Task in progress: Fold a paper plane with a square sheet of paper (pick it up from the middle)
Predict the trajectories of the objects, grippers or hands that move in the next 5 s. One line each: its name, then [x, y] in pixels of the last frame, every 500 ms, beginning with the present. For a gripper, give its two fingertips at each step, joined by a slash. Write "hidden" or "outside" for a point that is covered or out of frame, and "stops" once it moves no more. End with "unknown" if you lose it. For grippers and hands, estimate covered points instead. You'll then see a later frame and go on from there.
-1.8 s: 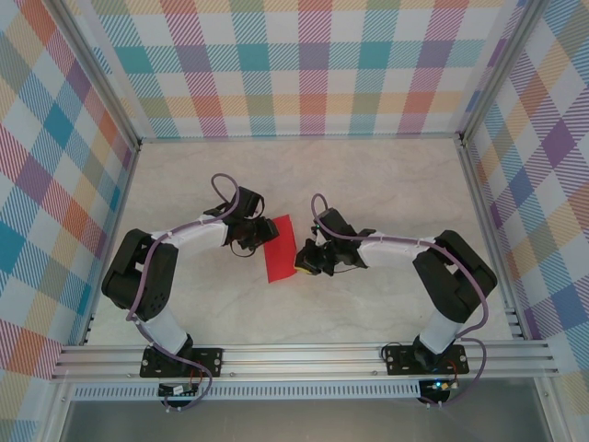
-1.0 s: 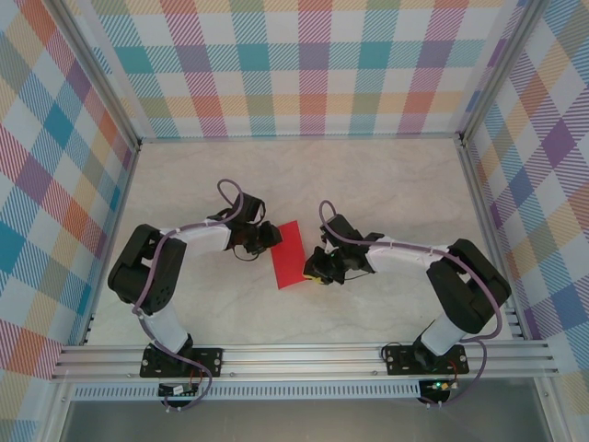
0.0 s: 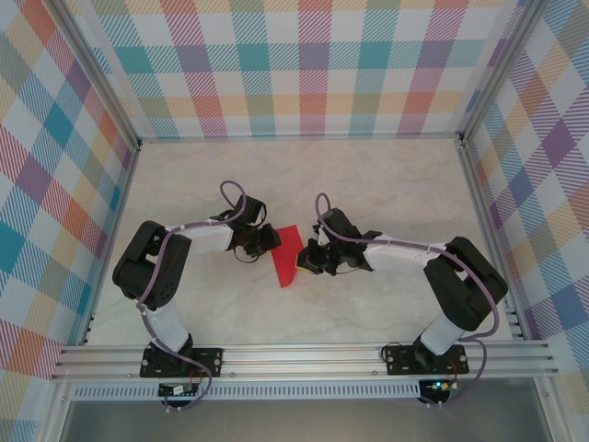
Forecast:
robot's left gripper: [275, 246]/[278, 244] [275, 246]/[278, 244] [270, 245]/[274, 243] [271, 246]/[273, 244] [271, 246]/[273, 244] [271, 246]/[274, 244] [271, 245]/[274, 244] [271, 245]/[274, 244] [271, 245]/[274, 244] [261, 239]/[265, 237] [258, 250]/[262, 248]
robot's right gripper: [297, 266]/[297, 266] [284, 262]/[284, 262] [282, 263]/[282, 263] [280, 261]/[280, 261] stops

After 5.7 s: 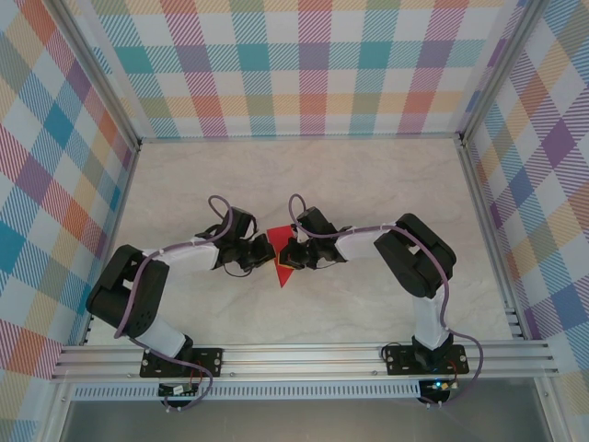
robot's right gripper: [280, 263]/[280, 263] [280, 263]/[280, 263] [280, 263]/[280, 263] [280, 263]/[280, 263] [281, 262]/[281, 262] [284, 274]/[284, 274] [285, 277]/[285, 277] [283, 275]/[283, 275] [281, 283]/[281, 283] [280, 283]/[280, 283] [285, 269]/[288, 270]

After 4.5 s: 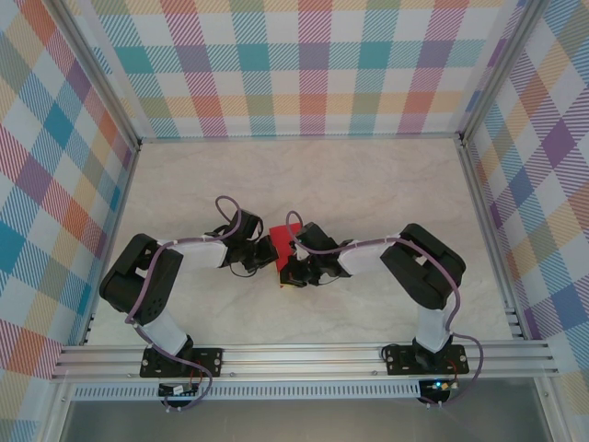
robot's left gripper: [276, 259]/[277, 259] [275, 258]/[275, 258] [273, 260]/[278, 257] [269, 258]/[277, 254] [271, 269]/[280, 265] [276, 269]/[283, 265] stops
robot's right gripper: [280, 283]/[280, 283] [285, 269]/[288, 269] [284, 258]/[287, 258] [289, 257]/[292, 257] stops

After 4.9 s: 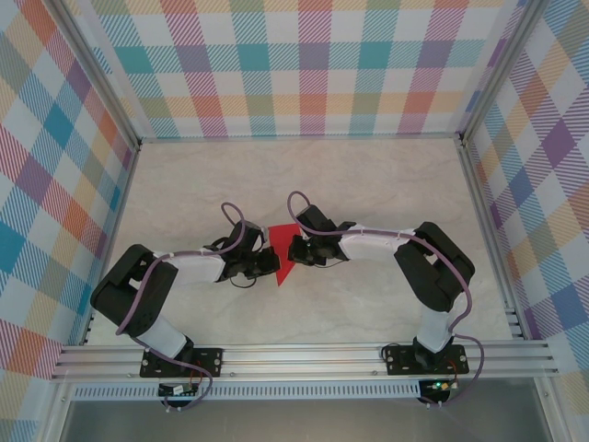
robot's right gripper: [291, 257]/[294, 258] [287, 261]/[288, 261] [286, 267]/[286, 267] [287, 270]/[287, 270] [286, 271]/[286, 271] [283, 273]/[283, 273] [282, 280]/[282, 280] stops

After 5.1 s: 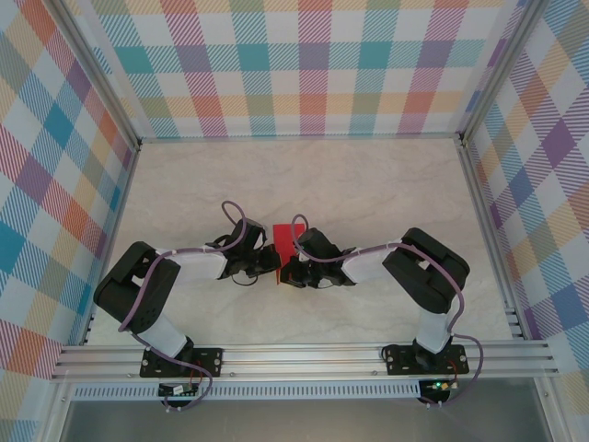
robot's left gripper: [280, 264]/[280, 264] [279, 264]/[279, 264] [279, 264]/[279, 264] [279, 264]/[279, 264] [279, 264]/[279, 264] [280, 264]/[280, 264] [280, 264]/[280, 264] [279, 264]/[280, 264] [272, 255]/[280, 252] [283, 268]/[283, 268] [281, 275]/[281, 275]
robot's right gripper: [280, 280]/[280, 280] [278, 281]/[278, 281] [282, 275]/[282, 275] [287, 258]/[287, 258] [292, 259]/[292, 259] [294, 260]/[294, 260] [295, 251]/[295, 251] [299, 254]/[299, 254] stops

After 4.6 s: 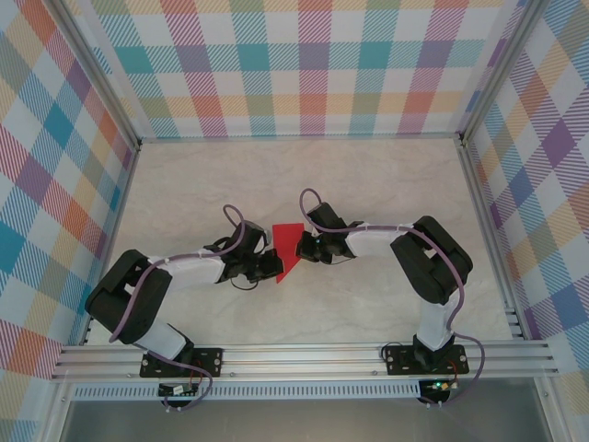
red sheet of paper: [288, 249] [288, 249] [288, 249] [288, 249] [288, 250] [288, 250] [288, 250] [288, 250] [288, 249] [300, 246] [311, 245]
robot's left gripper: [283, 270]/[283, 270] [281, 275]/[281, 275] [282, 274]/[282, 274] [281, 275]/[281, 275] [281, 275]/[281, 275] [272, 275]/[278, 273] [264, 262]/[278, 258] [261, 261]/[277, 256] [256, 263]/[275, 256] [250, 260]/[279, 255] [265, 251]/[291, 255]
robot's right gripper: [299, 254]/[299, 254] [298, 253]/[298, 253] [287, 266]/[287, 266] [293, 262]/[293, 262] [310, 246]/[310, 246] [318, 231]/[326, 235] [304, 248]/[315, 253] [294, 248]/[303, 253] [288, 250]/[292, 252] [301, 244]/[301, 244] [311, 245]/[311, 245]

